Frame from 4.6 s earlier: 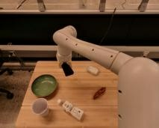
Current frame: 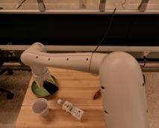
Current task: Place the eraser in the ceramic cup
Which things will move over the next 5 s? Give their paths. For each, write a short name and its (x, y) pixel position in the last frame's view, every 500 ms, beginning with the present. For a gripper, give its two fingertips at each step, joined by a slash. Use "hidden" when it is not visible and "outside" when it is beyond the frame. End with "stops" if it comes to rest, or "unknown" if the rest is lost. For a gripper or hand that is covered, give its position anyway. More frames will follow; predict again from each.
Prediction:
black eraser: (50, 87) (49, 89) (48, 96) (47, 101) (46, 104) (45, 104) (44, 105) (43, 104) (45, 103) (46, 102) (45, 102)
robot's right gripper: (46, 89)/(44, 90) (44, 89)/(43, 90) (43, 97)/(42, 97) (42, 102)/(41, 102) (38, 108)/(36, 108) (32, 112)/(31, 113) (34, 109)/(33, 109) (36, 106)/(35, 107) (40, 102)/(34, 106) (40, 102)/(36, 105) (38, 103)/(35, 104)

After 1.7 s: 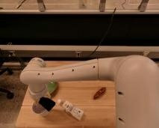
black eraser: (47, 104) (46, 104) (45, 104) (43, 105) (44, 104) (45, 102) (46, 101) (43, 102) (41, 104) (39, 105) (39, 105)
robot's right gripper: (41, 104)/(40, 105) (35, 110)/(34, 111) (32, 111)/(31, 112) (34, 108)/(33, 109) (36, 106)/(35, 107) (42, 101)/(34, 107) (40, 102)/(38, 103) (37, 103)/(34, 105) (41, 100)/(28, 111) (43, 99)/(23, 114) (43, 97)/(23, 112)

